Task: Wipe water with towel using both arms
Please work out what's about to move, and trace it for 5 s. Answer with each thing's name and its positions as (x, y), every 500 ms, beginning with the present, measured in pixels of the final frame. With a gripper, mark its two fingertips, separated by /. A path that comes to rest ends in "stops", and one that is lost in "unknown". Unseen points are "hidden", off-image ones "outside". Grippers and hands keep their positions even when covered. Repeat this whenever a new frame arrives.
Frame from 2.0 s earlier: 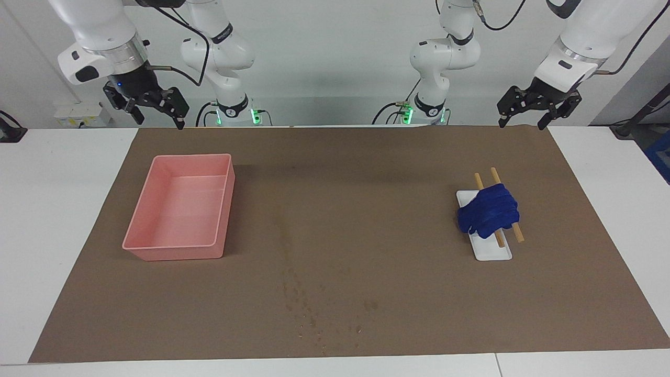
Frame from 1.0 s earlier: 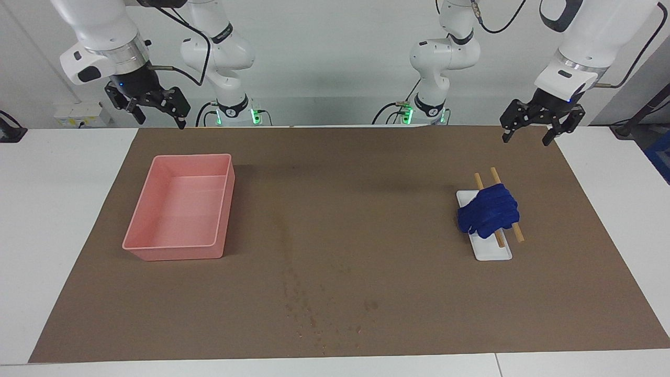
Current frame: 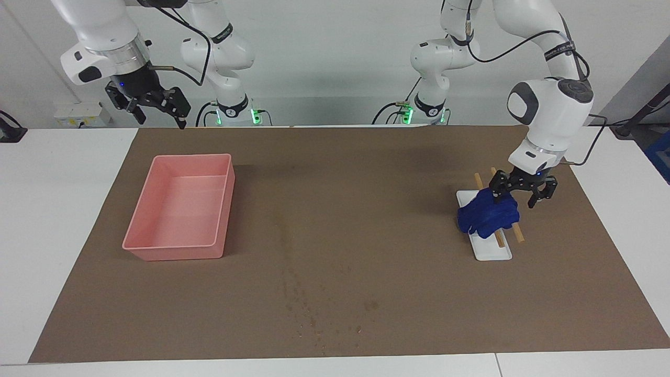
blue towel: (489, 210) (489, 210) (489, 212) (490, 210) (492, 208) (486, 188) (415, 171) (367, 163) (331, 157) (318, 153) (319, 150)
robot's left gripper: (498, 203)/(530, 206) (496, 204)/(522, 207) (499, 206)/(518, 208) (508, 205)/(514, 205) (508, 200)/(513, 201) (495, 175)/(498, 174) (429, 158)/(429, 155) (381, 146)/(380, 142) (344, 139)/(343, 135) (323, 133)/(321, 130) (319, 132)/(318, 129)
robot's right gripper: (144, 121)/(182, 126) (144, 121)/(182, 126) (145, 121)/(183, 126) (145, 121)/(183, 126) (146, 120)/(183, 125) (145, 123)/(182, 128) (175, 122)/(208, 127) (220, 122)/(239, 137) (275, 127)/(280, 149) (303, 144)/(307, 169) (318, 150)/(321, 164)

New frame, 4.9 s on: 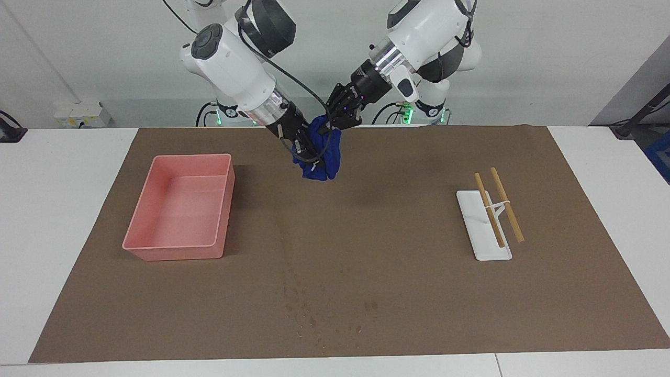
blue towel: (319, 150) (315, 150) (304, 181) (294, 227) (287, 269) (289, 268) (288, 243) (280, 211) (272, 186) (264, 165) (229, 164)
robot's left gripper: (319, 132)/(318, 129) (322, 134)/(319, 128) (367, 159)/(357, 138) (413, 171)/(424, 159) (465, 156)/(497, 151) (492, 140)/(528, 141) (491, 132)/(527, 133) stops
robot's right gripper: (317, 148)/(321, 165) (316, 155)/(318, 161) (311, 174)/(312, 179) (295, 235)/(299, 238) (287, 277)/(291, 279) (288, 273)/(293, 275) (287, 246)/(292, 249) (279, 210)/(283, 213) (269, 186)/(274, 189) (265, 166)/(271, 169) (223, 166)/(228, 168)

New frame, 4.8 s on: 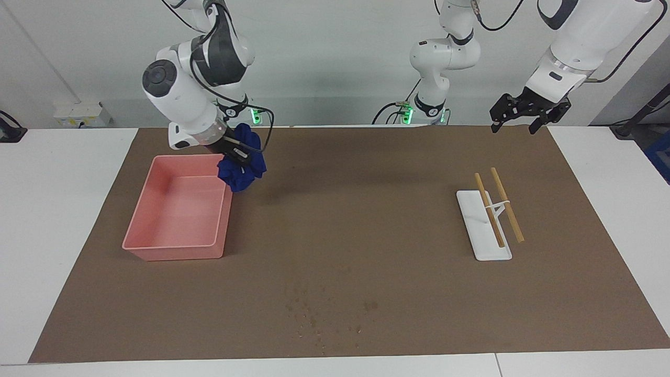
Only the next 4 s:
blue towel: (242, 159) (203, 175) (187, 190) (199, 201) (202, 205) stops
robot's right gripper: (240, 163)/(245, 165) (198, 171)/(204, 173) (183, 197)/(189, 198) (188, 198)/(204, 199) (165, 177)/(200, 178) (133, 147)/(173, 149) (139, 130)/(178, 133) (137, 131)/(176, 133) (140, 137)/(179, 139)

